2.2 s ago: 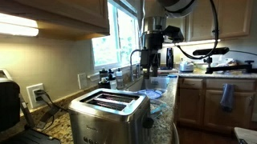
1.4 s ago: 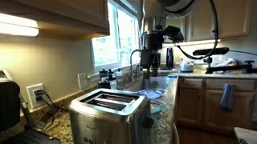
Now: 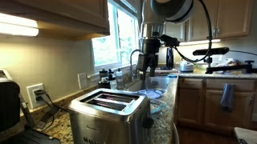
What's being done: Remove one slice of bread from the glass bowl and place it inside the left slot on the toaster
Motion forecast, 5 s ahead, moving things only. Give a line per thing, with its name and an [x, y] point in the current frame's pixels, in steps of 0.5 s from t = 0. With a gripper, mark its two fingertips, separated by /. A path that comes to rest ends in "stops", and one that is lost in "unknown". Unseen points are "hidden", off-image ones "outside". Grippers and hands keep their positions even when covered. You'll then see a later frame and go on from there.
gripper: [151, 76]/[143, 80] [152, 79]/[143, 83] [151, 81]/[142, 85] [151, 83]/[141, 88] [149, 87]/[140, 92] [147, 91]/[137, 97] [146, 95]/[136, 100] [146, 97]/[135, 103] [147, 100]/[136, 106] stops

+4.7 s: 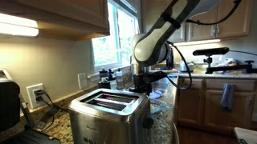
slice of bread: hidden hidden hidden hidden hidden hidden hidden hidden [130, 92] [129, 87] [128, 84]
gripper: [147, 101]/[136, 107] [146, 100]/[136, 106] [146, 101]/[137, 106] [144, 103]/[137, 107] [141, 105]/[139, 107] [139, 104]/[137, 104] [135, 99]/[134, 99] [132, 93]/[130, 94] [130, 88]/[129, 89] [130, 83]/[128, 84] [128, 79]/[126, 79]

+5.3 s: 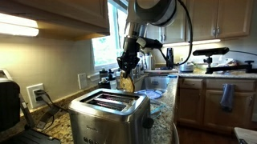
slice of bread: [127, 83] [124, 78] [121, 75] [118, 71] [117, 73] [116, 75] [116, 77] [116, 81] [115, 83] [112, 85] [110, 86]
gripper: [127, 77]/[125, 78] [124, 73]/[122, 73] [122, 68]/[120, 68] [118, 65]/[116, 66] [116, 67]/[114, 67] [116, 69]/[114, 70] [115, 71]/[113, 72] [115, 74]/[114, 75] [115, 79]/[113, 79] [110, 81]/[109, 81] [108, 80]/[106, 80]

